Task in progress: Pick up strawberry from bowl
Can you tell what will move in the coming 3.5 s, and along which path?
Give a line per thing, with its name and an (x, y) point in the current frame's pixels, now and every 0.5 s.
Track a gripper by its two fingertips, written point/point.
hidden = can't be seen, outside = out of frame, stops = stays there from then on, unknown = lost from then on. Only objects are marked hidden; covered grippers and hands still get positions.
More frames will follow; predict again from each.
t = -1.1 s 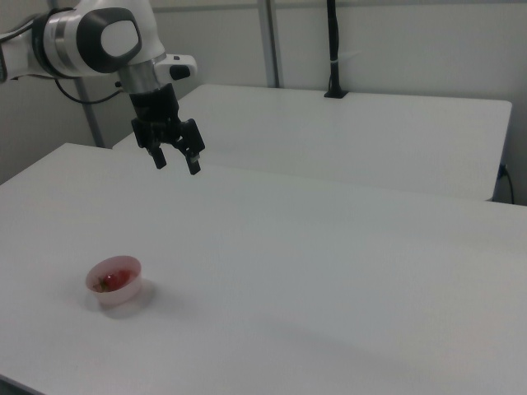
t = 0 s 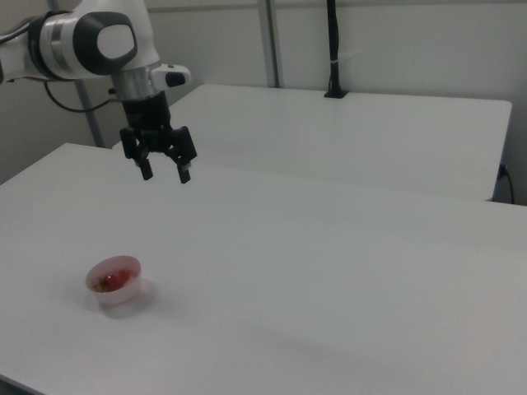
red strawberry: (114, 281) (114, 281) (114, 281) (118, 268) (125, 245) (132, 221) (207, 251) (228, 271)
gripper: (185, 182)/(151, 179) (137, 229)/(102, 230) (130, 267)/(100, 268) (126, 281)/(101, 282) (123, 282)/(109, 282) (134, 229)/(119, 228) (226, 255)/(210, 253) (247, 258)/(219, 254)

